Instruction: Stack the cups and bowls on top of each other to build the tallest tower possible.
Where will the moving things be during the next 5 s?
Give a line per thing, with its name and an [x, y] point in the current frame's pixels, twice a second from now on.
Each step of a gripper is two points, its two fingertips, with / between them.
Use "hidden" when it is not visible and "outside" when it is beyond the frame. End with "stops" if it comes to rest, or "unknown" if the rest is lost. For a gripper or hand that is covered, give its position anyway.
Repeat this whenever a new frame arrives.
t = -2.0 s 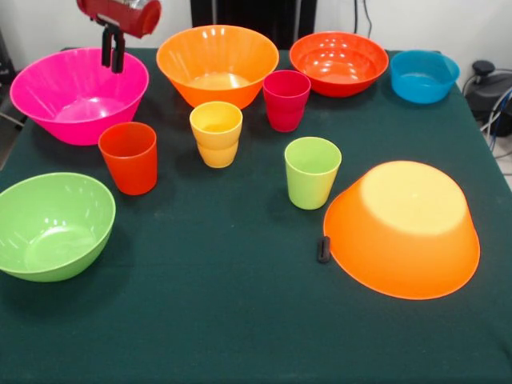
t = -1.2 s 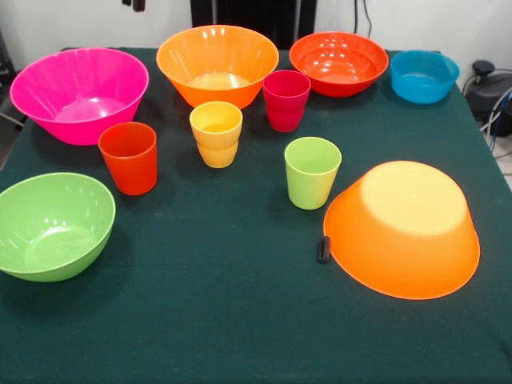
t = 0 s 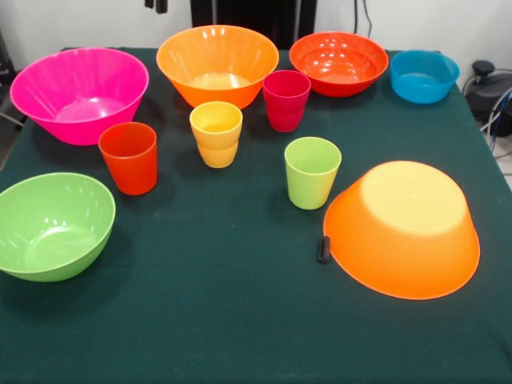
gripper: [160, 14]/[160, 14] [167, 31]/[167, 31] [164, 43]/[164, 43] [163, 49]/[163, 49] [163, 54]/[163, 54] [155, 57]/[155, 57] [141, 57]/[141, 57] [129, 63]/[129, 63] [123, 75]/[123, 75] [128, 81]/[128, 81] [125, 81]/[125, 81]

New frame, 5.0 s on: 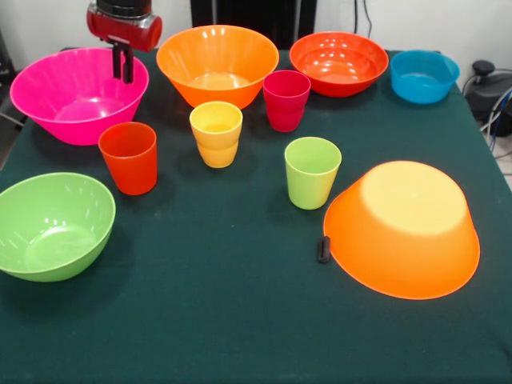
gripper: [125, 81]/[125, 81] [125, 82]/[125, 82] [121, 80]/[121, 80] [114, 76]/[114, 76] [110, 74]/[110, 74] [114, 73]/[114, 73] [123, 71]/[123, 71] [135, 74]/[114, 68] [144, 76]/[119, 69] [159, 82]/[135, 76] [167, 84]/[143, 79]

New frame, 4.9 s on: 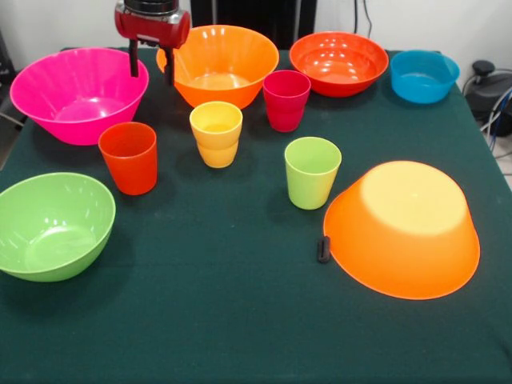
gripper: [167, 84]/[143, 79] [170, 86]/[146, 80] [172, 87]/[149, 82] [170, 86]/[147, 81] [163, 86]/[140, 81] [160, 93]/[136, 88] [151, 98]/[126, 93] [149, 99]/[125, 94] [155, 107]/[131, 103] [159, 111]/[141, 108] [144, 109]/[140, 109]

